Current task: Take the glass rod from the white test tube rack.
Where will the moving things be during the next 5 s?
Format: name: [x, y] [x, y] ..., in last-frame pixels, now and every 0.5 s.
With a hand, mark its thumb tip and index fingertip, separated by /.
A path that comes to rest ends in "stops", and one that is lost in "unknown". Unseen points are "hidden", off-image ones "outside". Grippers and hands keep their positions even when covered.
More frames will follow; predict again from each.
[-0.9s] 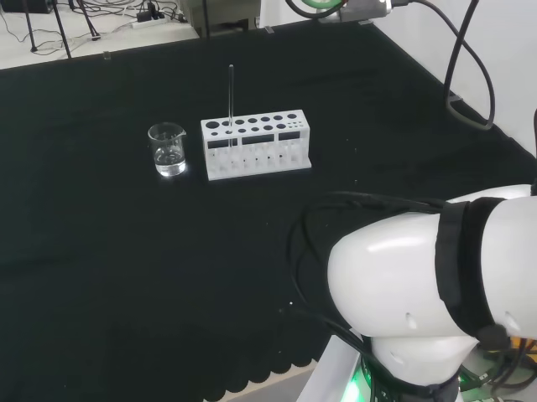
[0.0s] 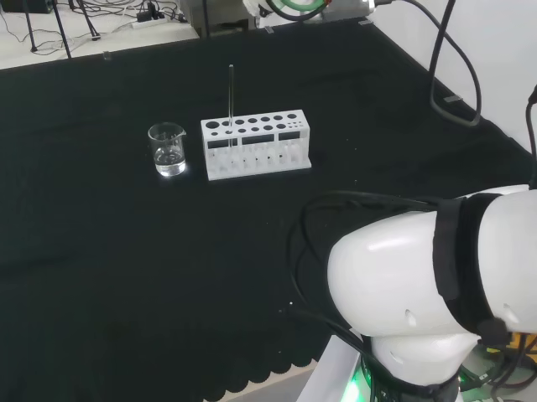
white robot hand: [254, 13]/[260, 0] [245, 14]/[251, 0] [236, 14]/[242, 0] [226, 21]/[232, 0] [217, 36]/[223, 3] [215, 50]/[219, 13] [217, 64]/[218, 26] [219, 78]/[218, 38] [220, 89]/[218, 50] [224, 92]/[220, 64] [229, 91]/[222, 78]

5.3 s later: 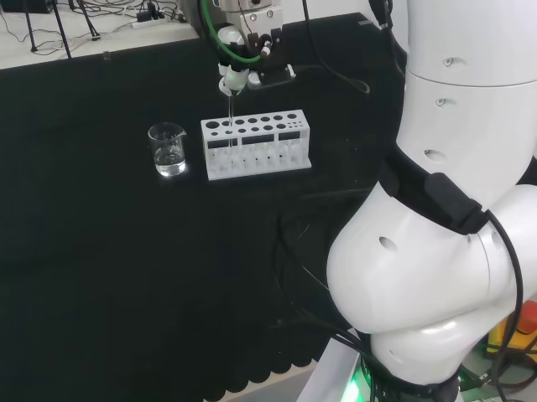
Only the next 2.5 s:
clear glass rod: [231, 116] [229, 115] [230, 114] [231, 90] [232, 65] [227, 52]
white robot hand: [232, 90]/[224, 87] [231, 86]/[224, 84] [232, 85]/[226, 85] [230, 58]/[222, 59] [227, 32]/[219, 33] [222, 15]/[213, 16]

